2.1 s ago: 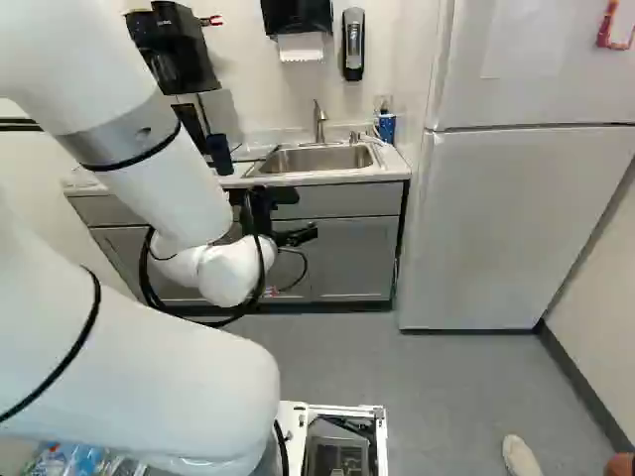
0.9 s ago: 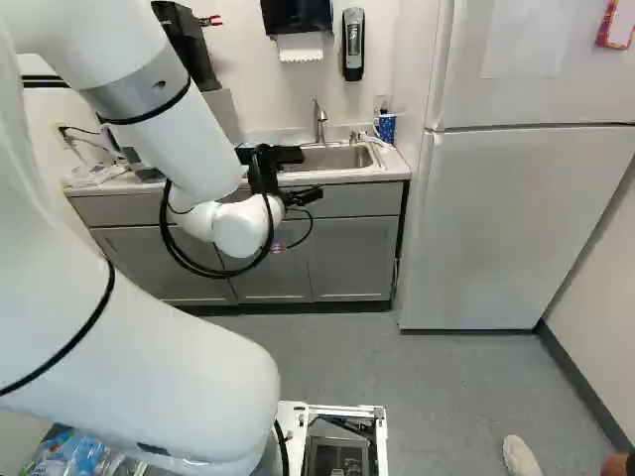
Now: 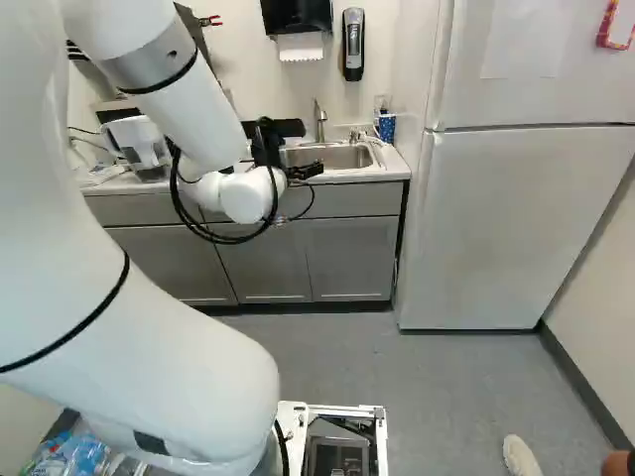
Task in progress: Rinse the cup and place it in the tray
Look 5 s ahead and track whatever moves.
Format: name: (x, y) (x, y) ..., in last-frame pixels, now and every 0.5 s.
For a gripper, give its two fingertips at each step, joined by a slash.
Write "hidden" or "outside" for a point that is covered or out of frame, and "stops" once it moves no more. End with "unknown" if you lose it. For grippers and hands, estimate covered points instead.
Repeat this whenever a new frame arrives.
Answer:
black robot gripper: (271, 165)/(320, 163) (272, 158)/(321, 157) (273, 150)/(322, 149) (274, 142)/(322, 141) (274, 135)/(322, 134) (274, 127)/(322, 127) (274, 119)/(322, 120) (274, 109)/(322, 110) (272, 100)/(321, 101) stops

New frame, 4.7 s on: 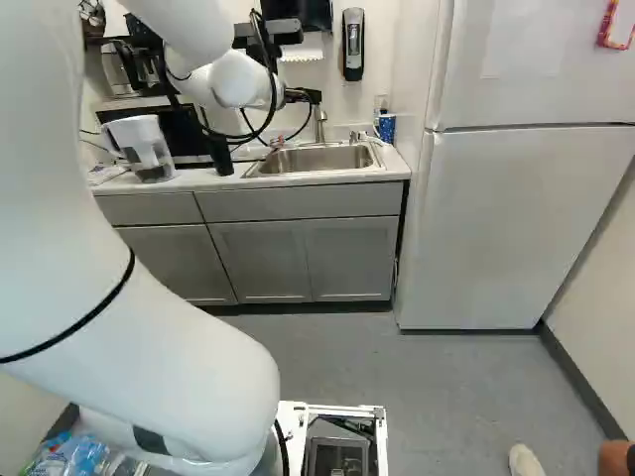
metal faucet handle: (316, 105) (312, 106) (310, 106) (306, 107) (325, 108) (344, 109) (353, 110) (347, 111) stops

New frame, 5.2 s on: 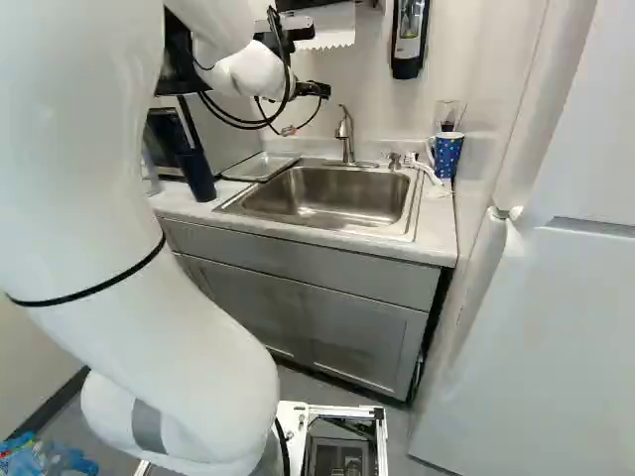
black robot gripper: (284, 92)/(329, 93) (292, 99)/(336, 100) (296, 103)/(340, 104) (301, 106)/(344, 107) (303, 108)/(346, 109) (305, 109)/(348, 110) (305, 109)/(348, 110) (304, 107)/(346, 108) stops

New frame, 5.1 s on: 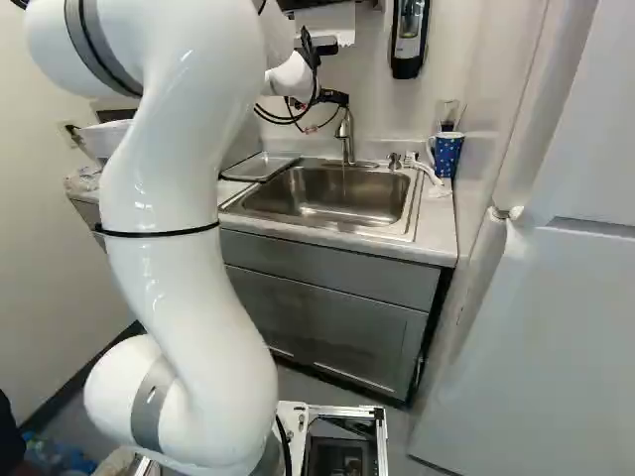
black robot gripper: (300, 105)/(345, 103) (300, 104)/(345, 102) (300, 104)/(345, 102) (300, 104)/(345, 102) (296, 104)/(342, 102) (295, 99)/(340, 97) (298, 100)/(343, 97) (301, 109)/(349, 106) (303, 122)/(353, 119) (301, 137)/(352, 138) (299, 145)/(350, 149)

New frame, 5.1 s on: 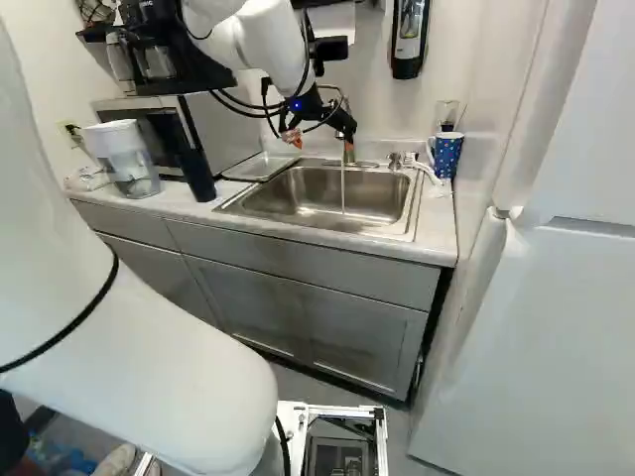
black robot gripper: (299, 147)/(349, 151) (295, 145)/(347, 148) (290, 141)/(342, 144) (275, 133)/(330, 136) (256, 128)/(313, 129) (237, 123)/(296, 123) (219, 121)/(280, 121) (203, 121)/(263, 122) (188, 121)/(247, 121) (172, 122)/(231, 121) (156, 124)/(215, 120)

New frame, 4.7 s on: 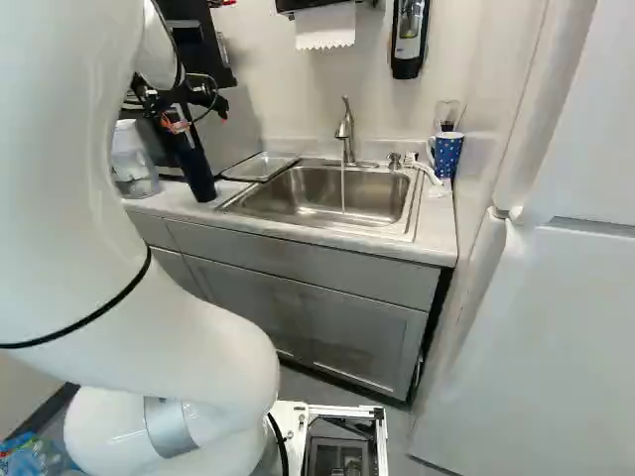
black robot gripper: (166, 123)/(224, 121) (150, 124)/(209, 120) (139, 126)/(199, 122) (146, 136)/(204, 131) (154, 145)/(210, 139) (160, 155)/(215, 146) (162, 159)/(216, 151) (165, 162)/(218, 155) (169, 164)/(221, 158) (171, 165)/(223, 159) (173, 167)/(225, 161)

